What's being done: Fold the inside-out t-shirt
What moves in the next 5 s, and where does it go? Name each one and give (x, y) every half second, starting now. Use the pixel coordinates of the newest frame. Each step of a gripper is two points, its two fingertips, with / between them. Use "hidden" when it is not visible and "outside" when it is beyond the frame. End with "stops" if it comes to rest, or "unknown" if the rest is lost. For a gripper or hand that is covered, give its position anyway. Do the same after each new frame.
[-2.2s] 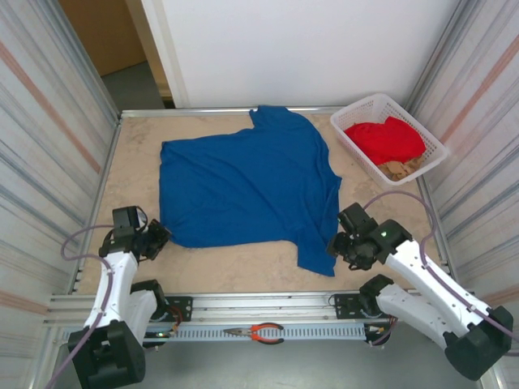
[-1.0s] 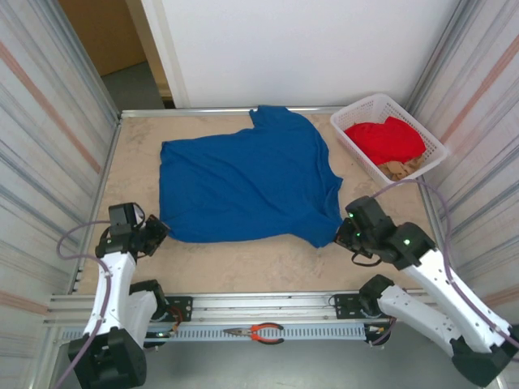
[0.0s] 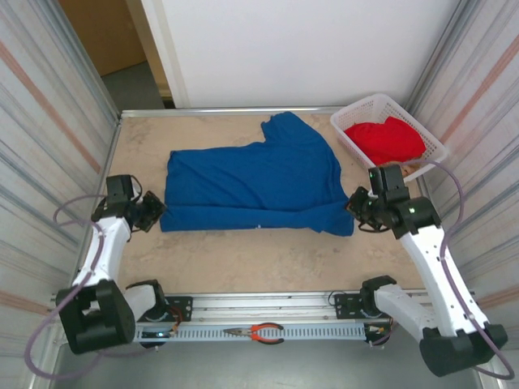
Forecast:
robot's left gripper: (163, 208)/(163, 208) (164, 194)/(164, 194) (163, 186)/(172, 176) (166, 176)/(179, 164) (177, 199)/(191, 188) (177, 201)/(190, 190) (178, 202)/(191, 191) (178, 202)/(191, 191) (178, 203)/(191, 192) (178, 203)/(191, 192) (176, 198)/(189, 187)
robot's right gripper: (352, 204)/(352, 204) (339, 176)/(339, 176) (322, 146)/(332, 153) (308, 173)/(319, 178) (305, 181)/(314, 185) (306, 183)/(306, 183) (298, 165)/(298, 165) (302, 182)/(313, 187) (307, 187)/(307, 187) (288, 158)/(288, 158) (294, 165)/(309, 172)

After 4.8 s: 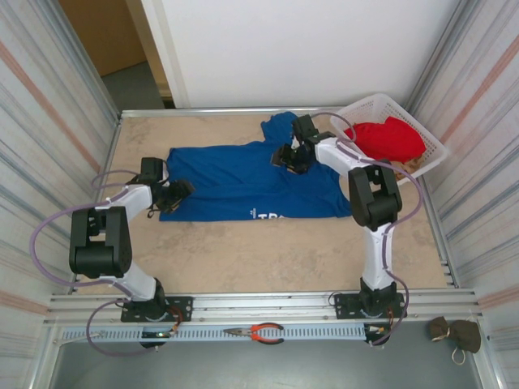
blue t-shirt: (263, 176) (263, 176) (263, 176) (265, 189) (267, 200) stops
robot's left gripper: (179, 202)/(191, 190) (162, 201)/(175, 188) (164, 223)/(174, 213) (174, 228)/(174, 228) (159, 252)/(168, 234) (159, 208)/(178, 192) (191, 212)/(211, 201) (192, 219)/(211, 208) (188, 209)/(209, 197) (168, 167)/(182, 163) (169, 170)/(183, 171)
robot's right gripper: (277, 159)/(289, 164) (333, 181)/(350, 191) (336, 199)/(344, 204) (349, 216)/(349, 216) (353, 226)/(362, 235) (321, 187)/(330, 193) (309, 193)/(319, 200) (308, 183)/(318, 189) (306, 161)/(314, 169) (303, 156)/(311, 162) (308, 174)/(317, 180)

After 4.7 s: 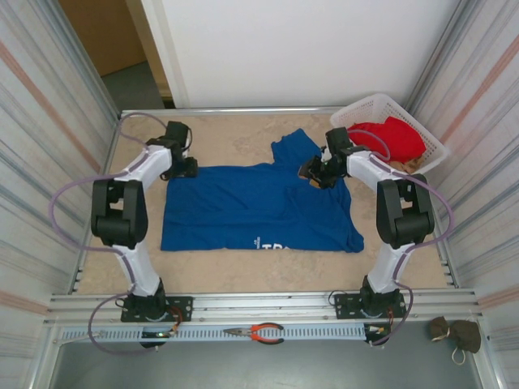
robot's left gripper: (176, 171)/(191, 171) (169, 166)/(182, 167) (172, 168)/(176, 169) (175, 166)/(175, 166) (162, 169)/(171, 162) (163, 155)/(178, 150) (168, 164)/(183, 163) (166, 165)/(182, 162) (165, 161)/(180, 158) stops
robot's right gripper: (303, 173)/(312, 179) (310, 174)/(318, 180) (315, 174)/(322, 180) (320, 178)/(327, 184) (322, 178)/(329, 184) (318, 153)/(326, 160) (309, 131)/(322, 138) (298, 126)/(313, 132) (291, 128)/(301, 132) (292, 127)/(303, 132) (293, 120)/(310, 124)

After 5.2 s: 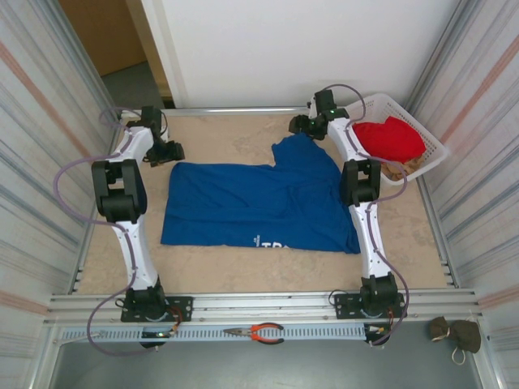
blue t-shirt: (267, 200) (267, 200) (267, 199) (266, 198) (265, 196) (264, 200) (264, 205) (263, 216) stops
robot's left gripper: (164, 161)/(180, 157) (164, 162)/(180, 159) (170, 161)/(182, 161) (177, 163)/(177, 163) (176, 151)/(176, 151) (174, 162)/(174, 162) (170, 170)/(170, 170) (166, 205)/(175, 195) (175, 166)/(189, 156) (188, 183)/(202, 175) (189, 190)/(202, 181)
robot's right gripper: (293, 126)/(309, 130) (295, 136)/(295, 136) (308, 122)/(308, 122) (308, 123)/(308, 123) (322, 117)/(322, 117) (330, 127)/(330, 127) (333, 156)/(333, 156) (334, 216)/(344, 221) (319, 194)/(332, 198) (312, 201)/(315, 201) (300, 194)/(301, 194)

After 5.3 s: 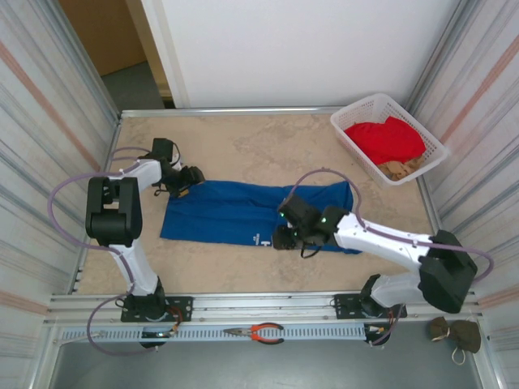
robot's left gripper: (189, 188)/(203, 180) (189, 188)/(203, 180) (189, 188)/(203, 180) (191, 187)/(204, 179) (173, 161)/(188, 155) (183, 174)/(194, 176) (183, 181)/(188, 182) (182, 183)/(186, 185) (176, 181)/(176, 181) (169, 175)/(170, 174) (166, 175)/(177, 170)
robot's right gripper: (277, 237)/(288, 236) (320, 211)/(335, 215) (320, 220)/(320, 220) (326, 235)/(330, 236) (321, 208)/(330, 213) (309, 220)/(316, 223) (313, 220)/(321, 223) (315, 220)/(322, 223) (319, 219)/(326, 223) stops

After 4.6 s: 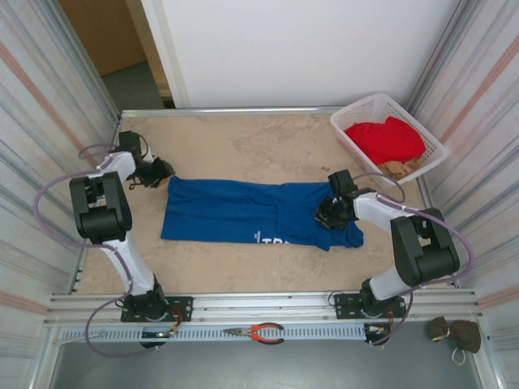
blue t-shirt: (263, 212) (263, 212) (264, 213) (266, 213) (268, 213) (272, 214) (276, 215) (275, 214) (273, 213) (276, 211) (282, 210)
robot's left gripper: (168, 178)/(173, 173) (167, 170)/(180, 167) (167, 174)/(180, 175) (178, 178)/(178, 178) (169, 169)/(169, 169) (163, 175)/(170, 166) (192, 182)/(201, 174) (189, 177)/(200, 169) (189, 174)/(200, 166) (188, 185)/(200, 176) (196, 195)/(211, 189)
robot's right gripper: (320, 215)/(325, 219) (320, 215)/(325, 219) (320, 215)/(325, 219) (322, 215)/(327, 219) (326, 216)/(329, 220) (327, 216)/(331, 220) (334, 217)/(338, 222) (346, 189)/(366, 206) (344, 206)/(367, 222) (340, 216)/(340, 216) (356, 195)/(357, 195)

